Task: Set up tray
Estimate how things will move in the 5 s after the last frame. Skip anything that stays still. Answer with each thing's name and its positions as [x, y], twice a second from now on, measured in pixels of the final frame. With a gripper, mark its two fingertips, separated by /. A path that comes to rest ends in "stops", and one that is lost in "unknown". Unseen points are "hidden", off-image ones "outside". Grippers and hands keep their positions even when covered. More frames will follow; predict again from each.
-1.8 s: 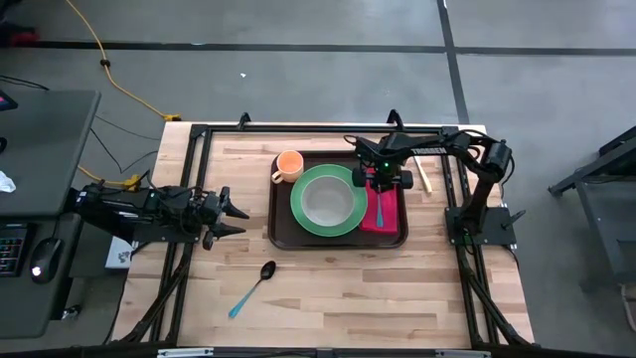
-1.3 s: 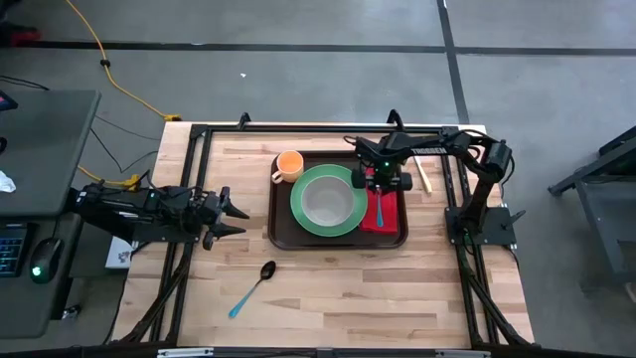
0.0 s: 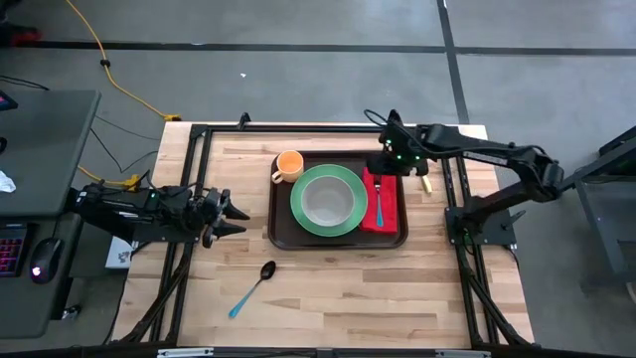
robot's left gripper: [248, 219]/[244, 230] [249, 213]/[247, 219] [247, 224]/[244, 228] [247, 224]/[244, 229] [247, 224]/[244, 229] [247, 224]/[244, 229] [247, 224]/[244, 229] [245, 222]/[242, 225] [245, 214]/[242, 219] [249, 228]/[252, 235] [239, 244]/[243, 251]
robot's right gripper: [379, 174]/[385, 175] [379, 181]/[385, 180] [380, 182]/[385, 181] [388, 181]/[393, 178] [402, 182]/[406, 178] [412, 177]/[416, 173] [403, 193]/[406, 190] [399, 200]/[400, 196] [400, 201]/[400, 196] [396, 204]/[396, 199] [394, 209]/[393, 205]

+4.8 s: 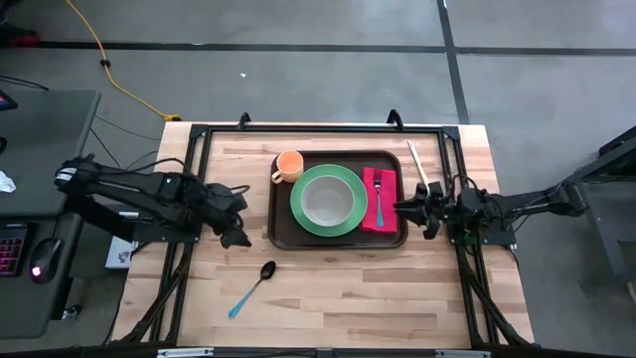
robot's left gripper: [247, 237]/[250, 244] [228, 255]/[235, 263] [234, 277]/[243, 283] [235, 279]/[246, 285] [243, 276]/[253, 282] [248, 280]/[258, 286] [245, 284]/[255, 290] [246, 283]/[257, 289] stops
robot's right gripper: [394, 211]/[393, 206] [393, 210]/[393, 205] [393, 211]/[393, 206] [392, 211]/[393, 206] [395, 226]/[393, 221] [397, 231]/[394, 226] stops

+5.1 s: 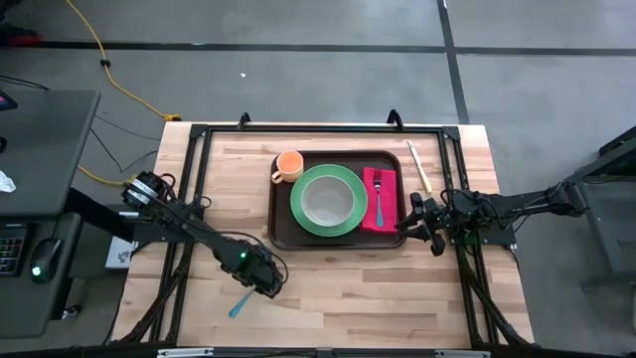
spoon with teal handle: [252, 288] [252, 288] [250, 287] [252, 288] [262, 290] [273, 293] [285, 295] [304, 281] [325, 260] [341, 240] [358, 225]
robot's left gripper: [249, 280]/[260, 287] [250, 278]/[257, 283] [253, 277]/[254, 278] [255, 278]/[255, 278] [268, 275]/[268, 275] [275, 282]/[275, 282] [288, 285]/[288, 285] [307, 271]/[307, 271] [326, 247]/[326, 247] [343, 226]/[343, 226] [353, 212]/[353, 212]
robot's right gripper: [397, 235]/[395, 229] [397, 235]/[395, 230] [397, 235]/[395, 230] [398, 236]/[395, 230] [398, 235]/[395, 230] [398, 235]/[395, 230] [397, 235]/[395, 230] [397, 235]/[395, 230] [395, 229]/[394, 225] [395, 226]/[393, 222] [396, 218]/[394, 214]

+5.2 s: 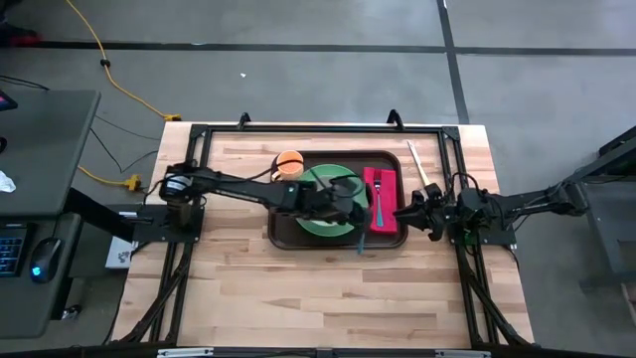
spoon with teal handle: [366, 222] [379, 209] [383, 204] [383, 200] stops
robot's left gripper: [365, 211]/[365, 211] [382, 196]/[382, 196] [382, 194]/[382, 194] [381, 190]/[381, 190] stops
robot's right gripper: [395, 219]/[393, 215] [394, 220]/[392, 216] [391, 216]/[390, 212] [388, 206]/[387, 201] [379, 207]/[379, 201] [376, 203]/[377, 198] [377, 199]/[378, 195] [377, 195]/[378, 193] [374, 196]/[374, 195] stops

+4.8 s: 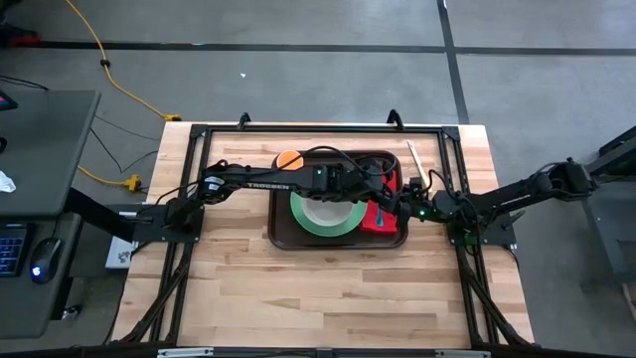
robot's left gripper: [382, 189]/[382, 189] [382, 189]/[382, 189] [382, 190]/[382, 190] [381, 191]/[382, 192] [381, 191]/[382, 192] [382, 192]/[383, 192] [381, 193]/[382, 193] [382, 200]/[383, 201] [381, 198]/[382, 199] [360, 194]/[361, 195] [325, 191]/[326, 192]

